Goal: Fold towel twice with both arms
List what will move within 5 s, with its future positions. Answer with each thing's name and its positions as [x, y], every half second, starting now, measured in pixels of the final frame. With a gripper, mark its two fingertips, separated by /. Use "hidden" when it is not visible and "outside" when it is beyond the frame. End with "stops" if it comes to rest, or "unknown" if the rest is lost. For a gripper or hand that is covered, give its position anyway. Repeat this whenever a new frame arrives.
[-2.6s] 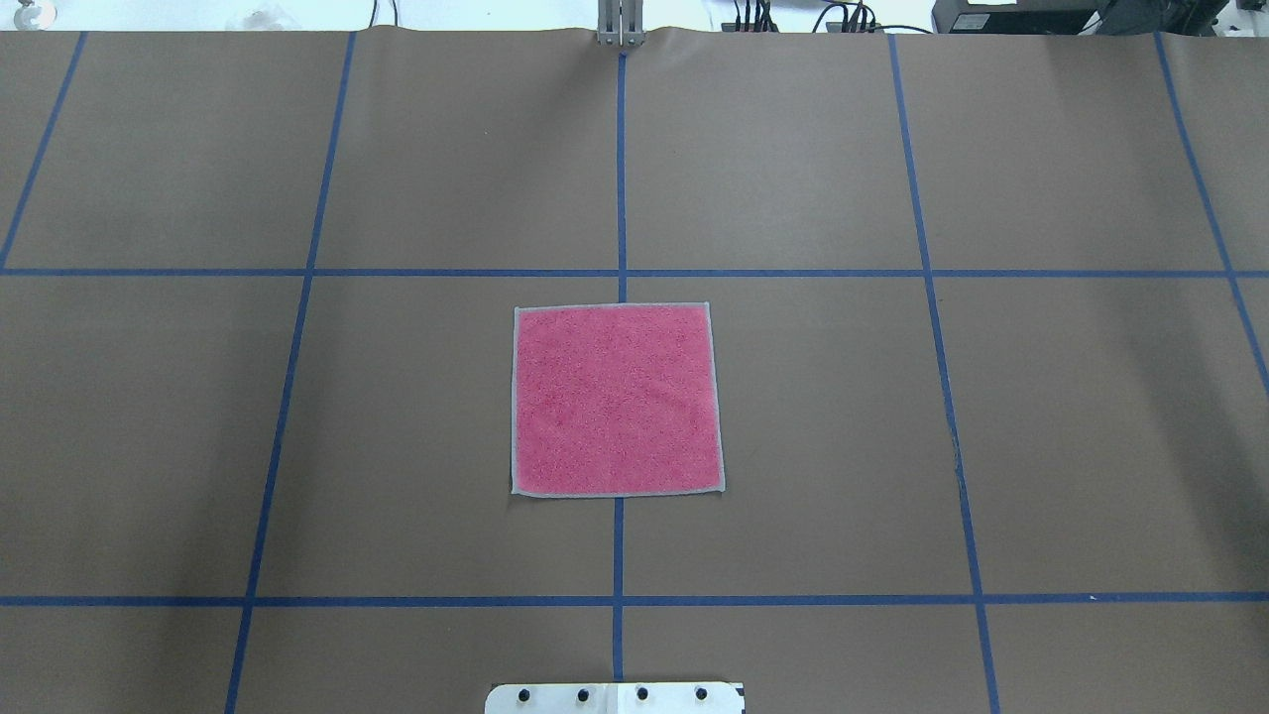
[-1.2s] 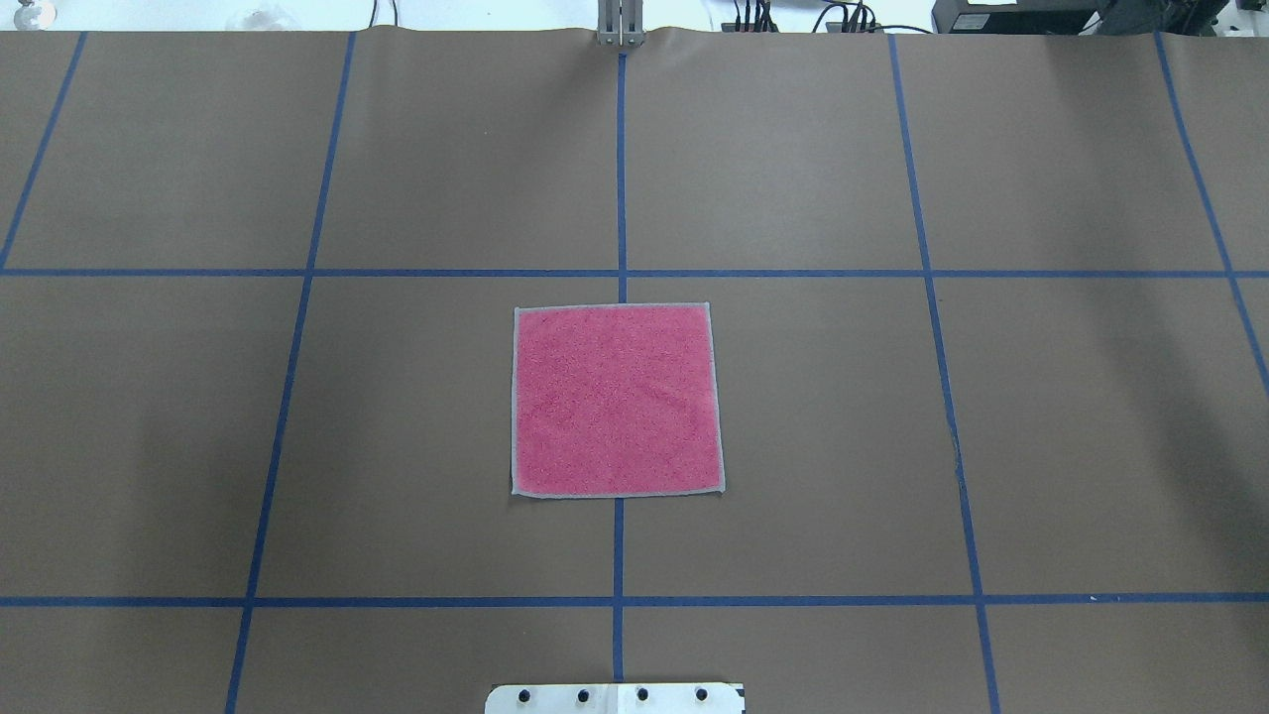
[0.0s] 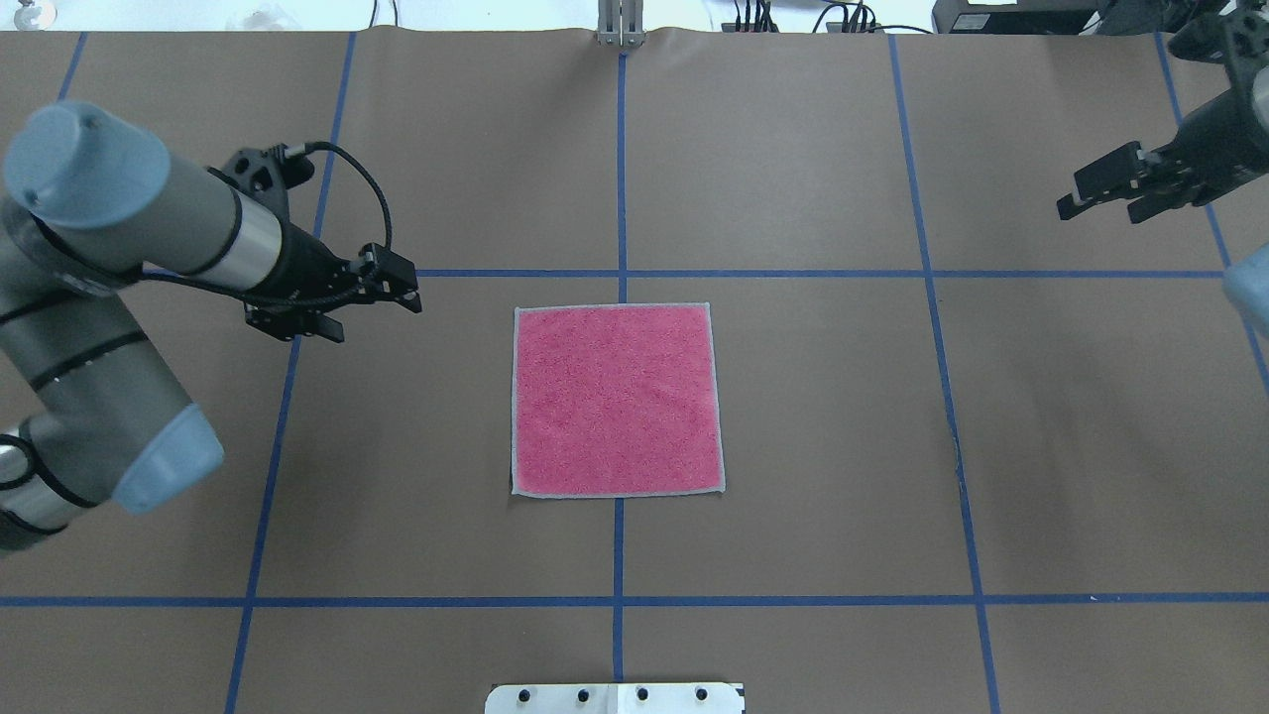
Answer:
robot's left gripper: [343, 332]/[415, 305] [456, 430]/[524, 398] [494, 476]/[561, 444] [496, 487]/[560, 458] [509, 491]/[555, 470] [518, 488]/[548, 475] [536, 481]/[536, 481] [540, 476]/[540, 476] [539, 445]/[539, 445] [535, 423]/[535, 423] [529, 408]/[529, 408]
robot's right gripper: [1064, 213]/[1130, 216] [944, 260]/[1006, 277] [908, 273]/[971, 288] [900, 271]/[962, 287] [899, 271]/[962, 287] [900, 272]/[963, 289] [899, 275]/[962, 293] [859, 308]/[923, 332] [775, 345]/[839, 374] [719, 383]/[782, 416] [682, 410]/[745, 447]

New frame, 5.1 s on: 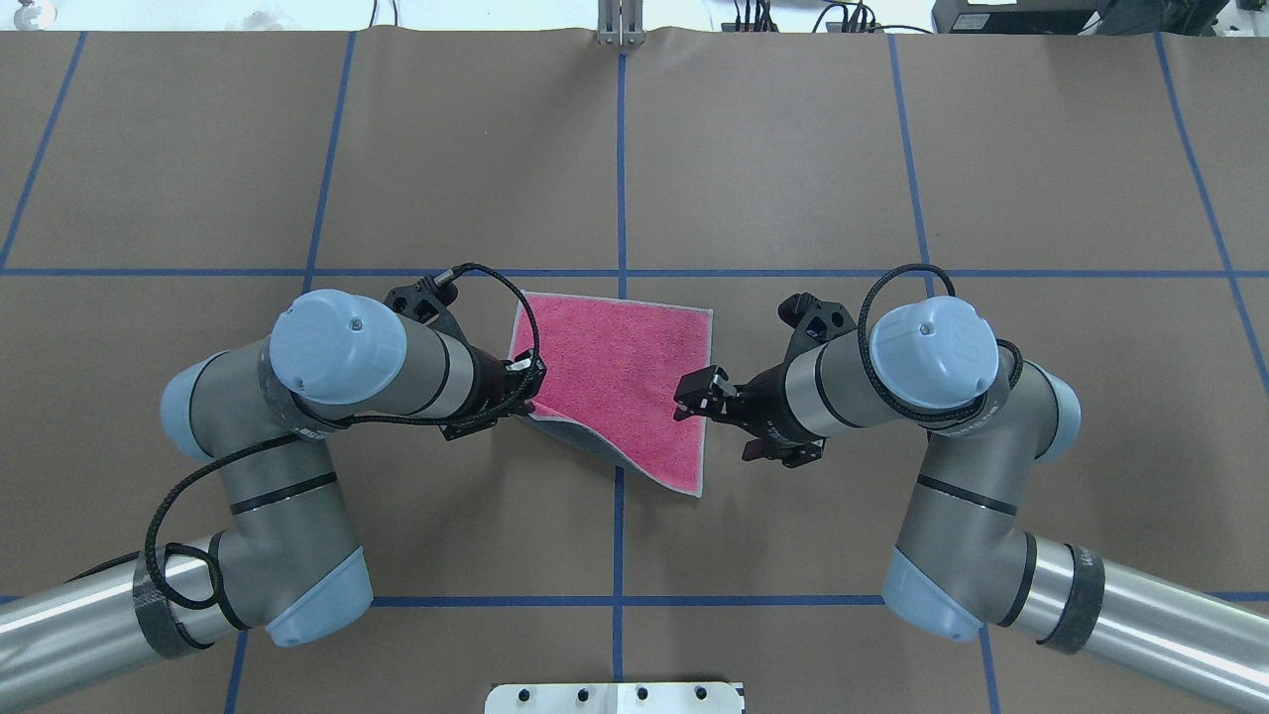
pink and grey towel: [615, 387] [615, 384] [615, 383] [615, 383] [615, 383] [615, 383] [614, 380] [613, 377] [611, 364] [606, 351] [603, 343]
robot's left gripper: [528, 407]/[528, 407] [525, 401]/[526, 401] [524, 400]/[524, 400] [523, 400]/[523, 400] [523, 401]/[523, 401] [522, 402]/[522, 402] [522, 402]/[522, 402] [526, 399]/[526, 399] [519, 371]/[519, 371] [541, 330]/[542, 329] [525, 296]/[526, 296]
robot's right gripper: [680, 413]/[743, 449] [669, 438]/[730, 479] [664, 459]/[722, 505] [659, 467]/[716, 513] [657, 468]/[702, 506] [656, 474]/[681, 497] [664, 481]/[673, 490] [658, 473]/[659, 474] [666, 433]/[667, 434] [686, 386]/[687, 387] [674, 351]/[675, 351]

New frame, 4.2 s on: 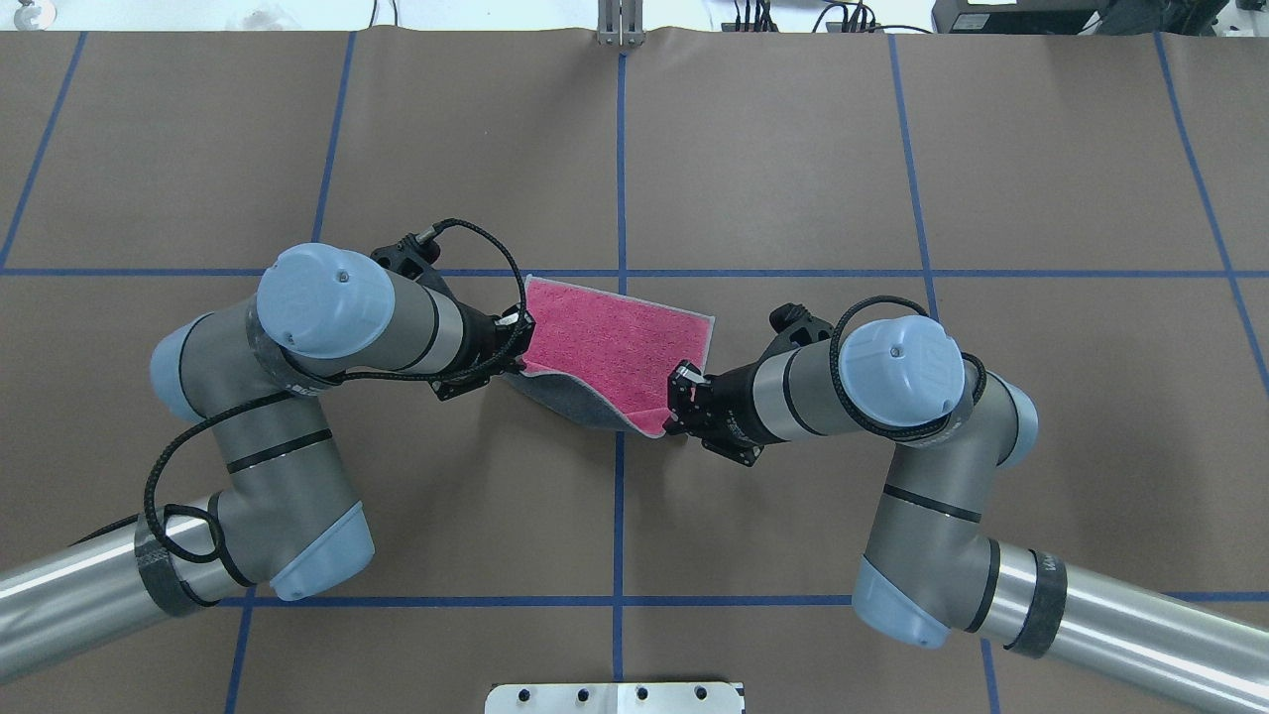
pink and grey towel: [609, 357] [603, 346] [603, 340] [603, 335] stops
robot's left gripper: [528, 353]/[528, 352] [536, 310]/[536, 309] [522, 293]/[522, 293] [523, 293]/[524, 293] [521, 294]/[522, 294] [523, 293]/[524, 292] [502, 310]/[540, 274] [487, 297]/[538, 248] [466, 270]/[517, 217] [455, 261]/[505, 208] [453, 262]/[504, 209]
robot's right gripper: [676, 410]/[677, 411] [680, 368]/[680, 368] [681, 337]/[681, 337] [688, 326]/[688, 326] [679, 320]/[680, 320] [678, 314]/[678, 315] [672, 284]/[699, 320] [673, 266]/[716, 323] [673, 299]/[718, 356] [673, 344]/[716, 398] [675, 352]/[716, 393]

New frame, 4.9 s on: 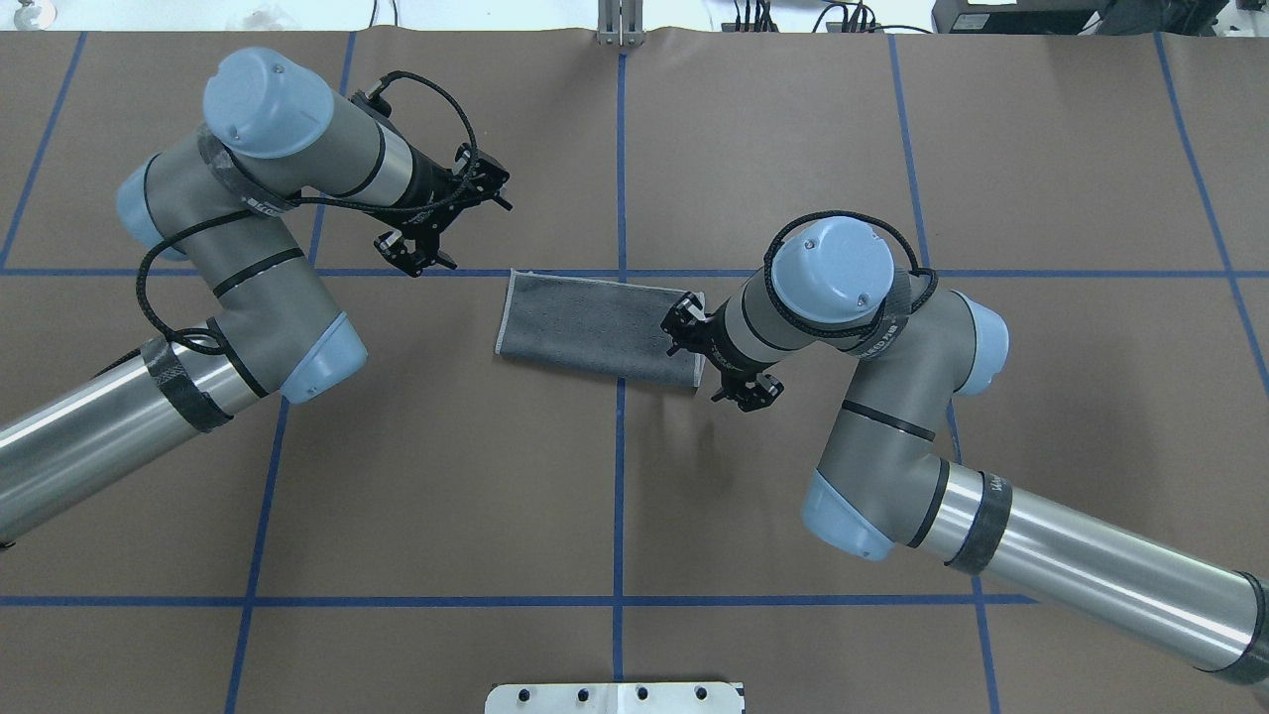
pink and grey towel: [603, 329] [603, 329] [603, 329] [603, 329] [603, 329] [601, 329] [601, 331] [601, 340] [599, 375] [590, 418] [577, 438]
robot's right gripper: [675, 351]/[717, 394] [676, 354]/[717, 384] [682, 347]/[721, 373] [679, 341]/[713, 365] [677, 344]/[703, 363] [675, 356]/[692, 367] [681, 364]/[681, 365] [673, 384]/[673, 384] [641, 438]/[641, 439] [602, 497]/[602, 497] [562, 506]/[562, 506]

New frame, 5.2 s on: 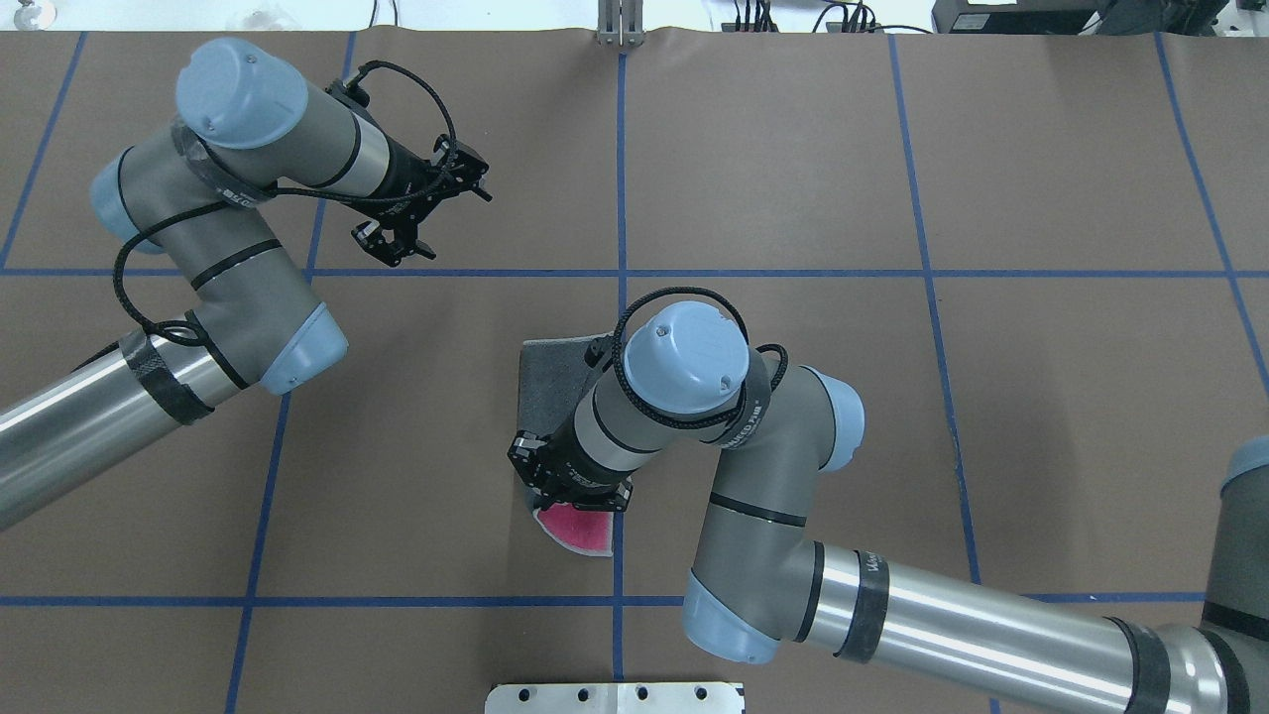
robot's left gripper: [433, 252]/[484, 200] [434, 252]/[485, 199] [425, 265]/[477, 212] [450, 345]/[504, 292] [464, 498]/[523, 451] [480, 550]/[540, 506] [498, 561]/[549, 524] [508, 561]/[552, 530] [511, 560]/[550, 532] [526, 552]/[544, 539] [555, 539]/[555, 538]
robot's right gripper: [543, 501]/[544, 501] [501, 483]/[539, 502] [526, 380]/[597, 425] [689, 262]/[757, 304] [760, 227]/[826, 264] [768, 226]/[834, 263] stops

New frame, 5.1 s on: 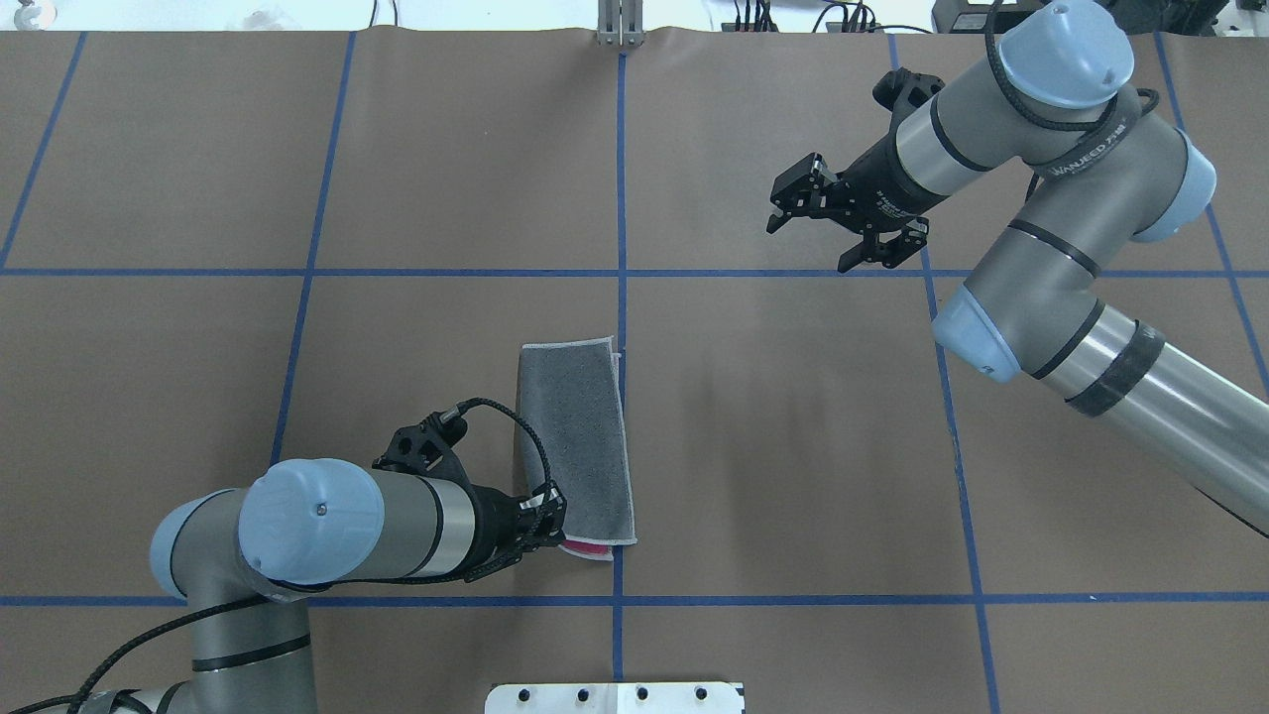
pink and grey towel: [575, 444] [570, 404] [559, 378] [559, 367] [556, 360] [554, 352] stops
robot's left gripper: [558, 534]/[559, 533] [568, 438]/[569, 438] [547, 353]/[548, 352] [558, 336]/[558, 335] [570, 317]/[570, 316] [550, 292]/[551, 291] [549, 298]/[569, 272] [539, 282]/[582, 223] [478, 244]/[530, 189] [361, 231]/[418, 182] [346, 233]/[403, 185]
robot's right gripper: [772, 229]/[837, 265] [772, 229]/[836, 265] [772, 230]/[836, 266] [772, 232]/[836, 268] [771, 233]/[835, 268] [768, 235]/[833, 270] [766, 238]/[831, 273] [756, 237]/[821, 272] [659, 248]/[728, 270] [585, 281]/[652, 285] [574, 303]/[633, 294]

